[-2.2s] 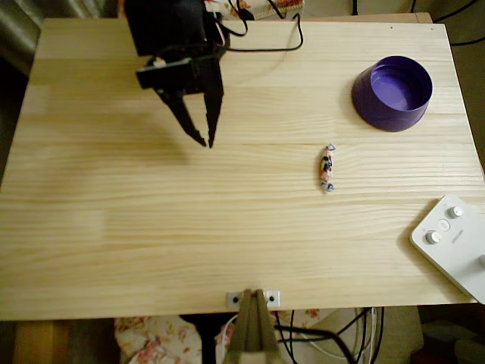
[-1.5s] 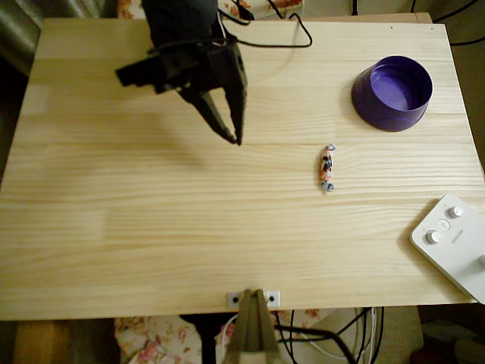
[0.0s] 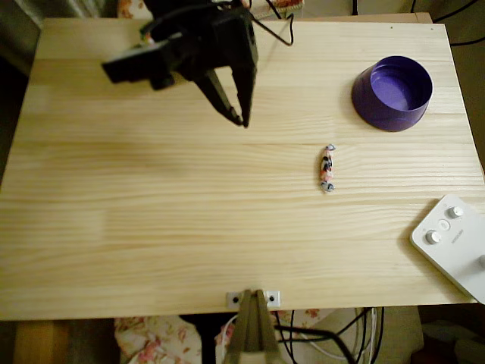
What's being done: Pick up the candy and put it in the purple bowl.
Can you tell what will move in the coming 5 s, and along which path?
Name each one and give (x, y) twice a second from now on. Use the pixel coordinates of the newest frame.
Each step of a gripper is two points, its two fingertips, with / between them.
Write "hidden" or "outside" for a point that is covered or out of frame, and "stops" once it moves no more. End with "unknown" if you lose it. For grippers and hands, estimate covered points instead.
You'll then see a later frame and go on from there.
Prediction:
gripper: (244, 127)/(244, 127) (271, 141)/(270, 141) (293, 147)/(292, 147) (299, 154)/(298, 154) (301, 156)/(300, 156) (311, 155)/(310, 155) (315, 165)/(314, 165) (330, 161)/(317, 158) (338, 162)/(324, 159) (336, 166)/(323, 163) (335, 169)/(328, 167)

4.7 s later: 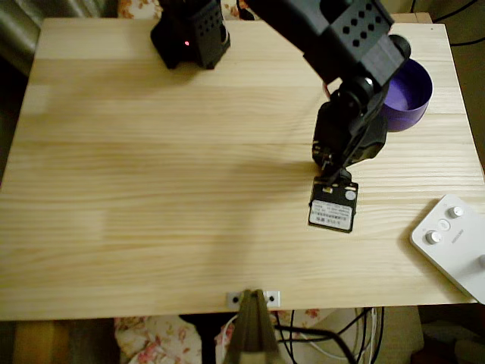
wrapped candy: hidden hidden hidden (375, 73) (388, 63) (418, 54) (424, 64) (410, 83) (399, 99) hidden hidden
gripper: (336, 168)/(323, 164) (335, 168)/(328, 167) (329, 141)/(321, 141) (360, 91)/(352, 96) (386, 64)/(382, 70) (418, 60)/(416, 68) (429, 56)/(426, 63) (420, 63)/(415, 75) (415, 65)/(414, 68) (371, 110)/(370, 110) (283, 149)/(282, 149)

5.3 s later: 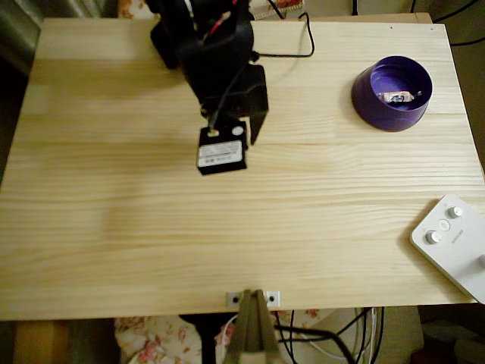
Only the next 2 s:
gripper: (251, 145)/(250, 145) (227, 148)/(226, 148) (199, 145)/(199, 145) stops

